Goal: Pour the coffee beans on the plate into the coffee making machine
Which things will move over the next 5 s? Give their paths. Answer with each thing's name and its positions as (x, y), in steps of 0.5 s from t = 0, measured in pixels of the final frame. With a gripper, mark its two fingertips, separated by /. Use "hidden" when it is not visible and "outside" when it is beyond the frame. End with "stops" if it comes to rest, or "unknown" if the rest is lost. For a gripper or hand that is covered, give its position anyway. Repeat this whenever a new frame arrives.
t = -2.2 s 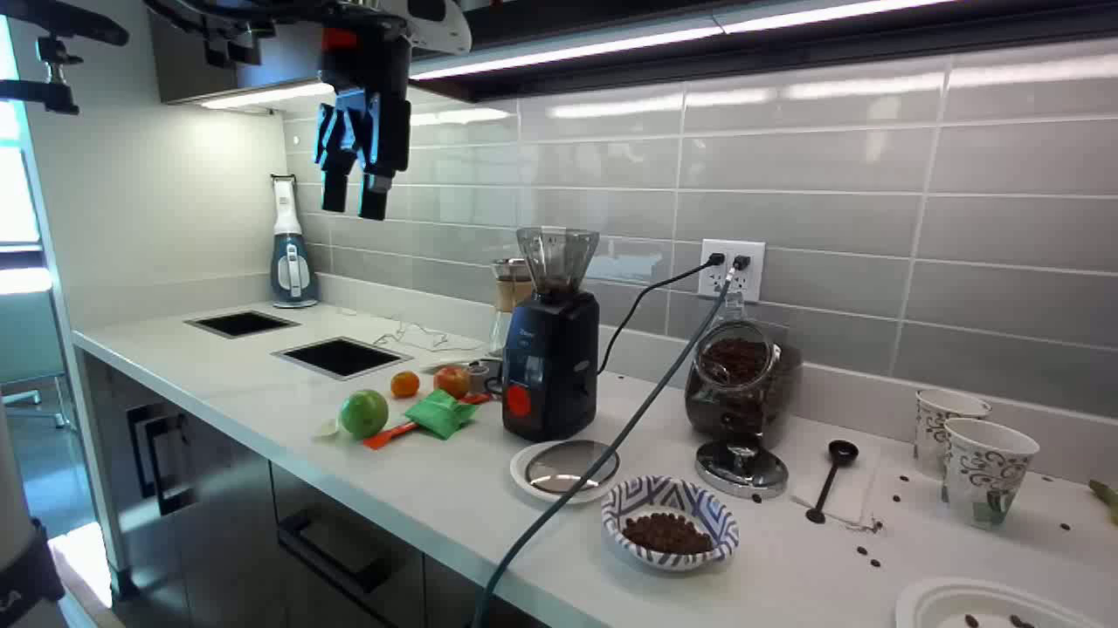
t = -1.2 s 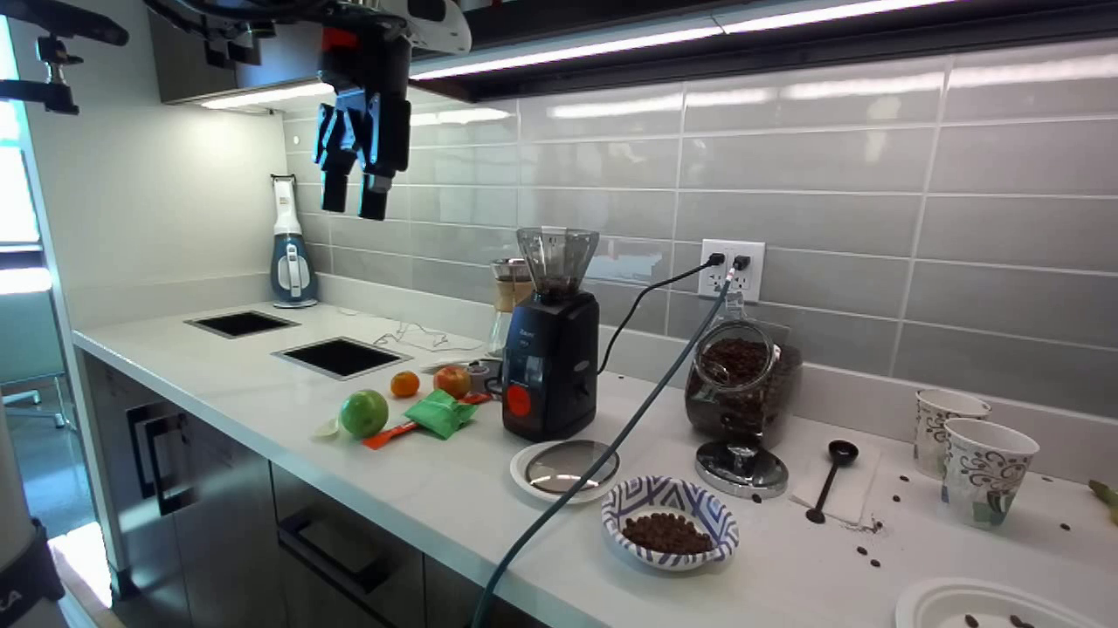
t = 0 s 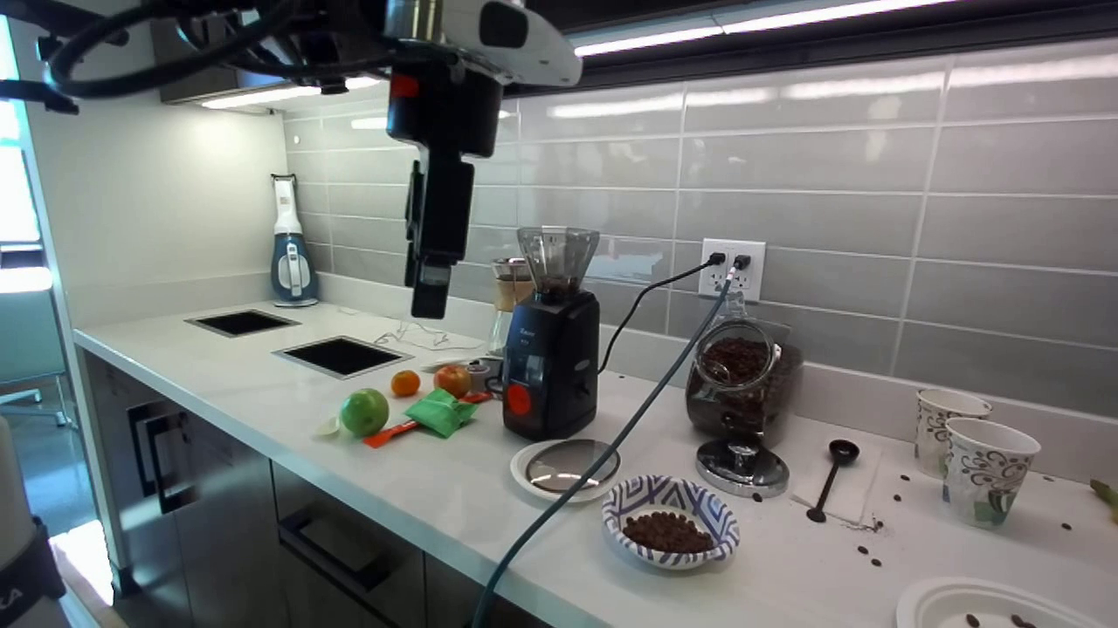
gripper: (428, 312)/(415, 286) (560, 440)/(535, 377) (571, 454)/(544, 388) (571, 453)/(545, 387) (639, 439)/(580, 381) (725, 451)/(623, 405) (730, 448)/(628, 403) (719, 449)/(617, 406) (738, 498)/(633, 451) (768, 517)/(669, 473) (786, 525)/(694, 489)

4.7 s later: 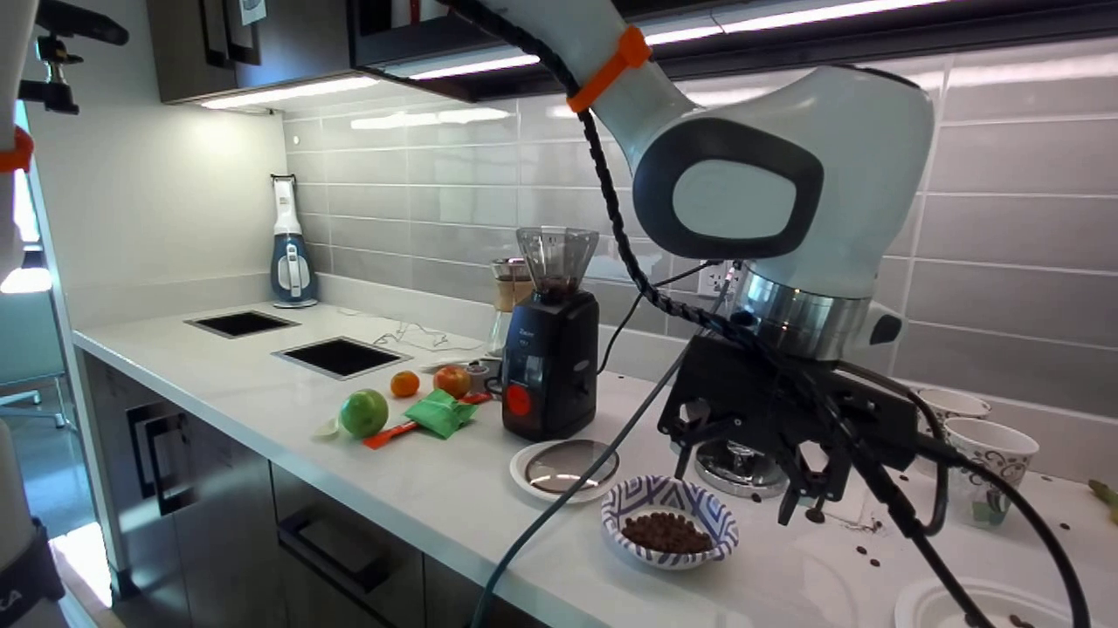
blue and white patterned paper bowl: (669, 522) (669, 522) (669, 522) (668, 521) (666, 520) (662, 513) (659, 506) (659, 500) (681, 497) (664, 446) (640, 368)
portion of coffee beans: (666, 534) (666, 534) (666, 534) (665, 533) (664, 532) (661, 524) (658, 517) (659, 512) (681, 511) (665, 459) (641, 380)
gripper: (778, 517)/(683, 478) (778, 539)/(689, 503) (782, 561)/(695, 525) (747, 552)/(702, 533) (724, 540)/(716, 536) (721, 537)/(718, 535) (713, 519)/(710, 518) (711, 517)/(708, 515) (741, 519)/(738, 517) (727, 472)/(723, 470) (699, 390)/(696, 388)

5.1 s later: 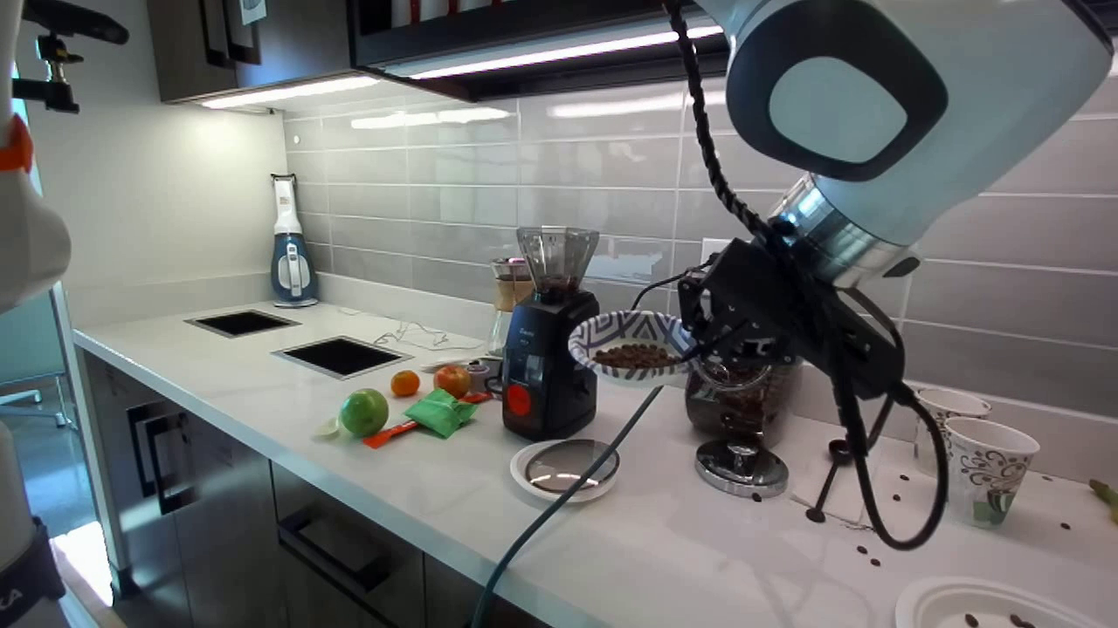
blue and white patterned paper bowl: (634, 345) (613, 295) (607, 273) (597, 265) (580, 249) (571, 238) (572, 224) (573, 204) (573, 192) (575, 193) (582, 195)
portion of coffee beans: (634, 358) (614, 302) (607, 283) (597, 276) (580, 260) (571, 248) (573, 233) (574, 216) (573, 205) (575, 205) (582, 207)
gripper: (689, 367)/(686, 366) (663, 310)/(660, 309) (657, 289)/(655, 287) (646, 283)/(644, 282) (629, 265)/(627, 264) (618, 252)/(616, 250) (616, 224)/(614, 223) (620, 211)/(617, 211) (617, 197)/(615, 196) (616, 197)/(614, 197) (630, 198)/(628, 197)

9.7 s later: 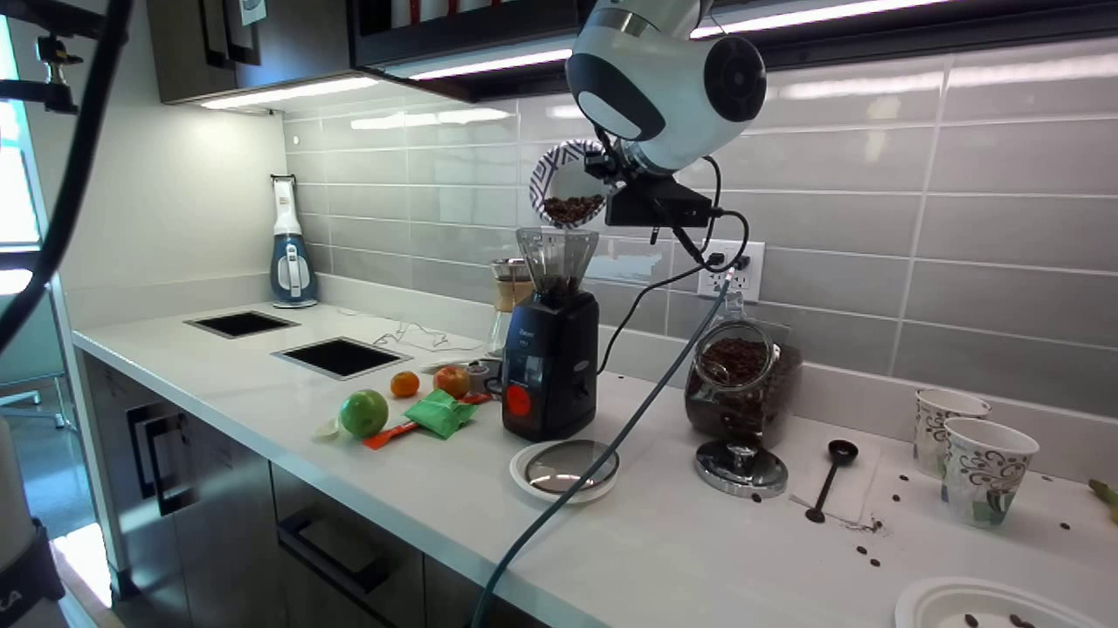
portion of coffee beans: (571, 209) (568, 211) (568, 214) (567, 215) (562, 236) (556, 262) (554, 276) stops
gripper: (607, 182)/(605, 182) (605, 178)/(603, 178) (605, 180)/(604, 180) (606, 179)/(604, 179) (599, 171)/(597, 172) (607, 161)/(605, 162) (605, 159)/(603, 160) (601, 158)/(599, 158) stops

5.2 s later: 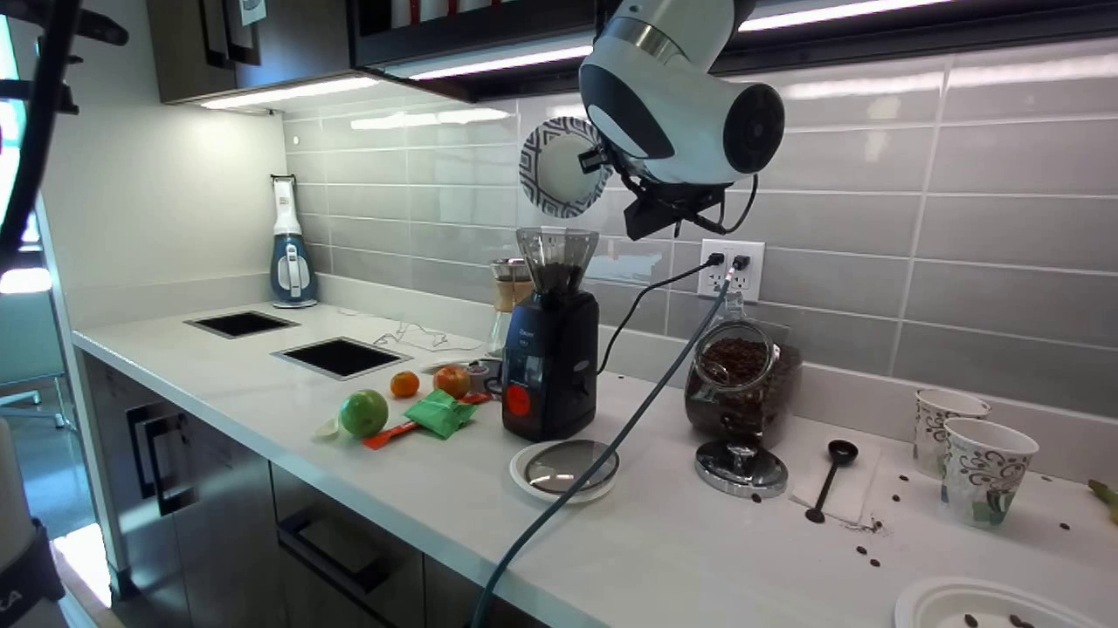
blue and white patterned paper bowl: (564, 167) (568, 139) (592, 129) (597, 145) (607, 176) (628, 215) (648, 255) (691, 336) (724, 408) (722, 442) (715, 470)
gripper: (597, 154)/(595, 155) (604, 131)/(602, 132) (636, 132)/(633, 131) (642, 157)/(640, 156) (644, 188)/(642, 187) (655, 215)/(654, 214) (694, 277)/(692, 274) (739, 361)/(737, 358) (786, 434)/(783, 431) (777, 478)/(774, 475) (777, 505)/(774, 502)

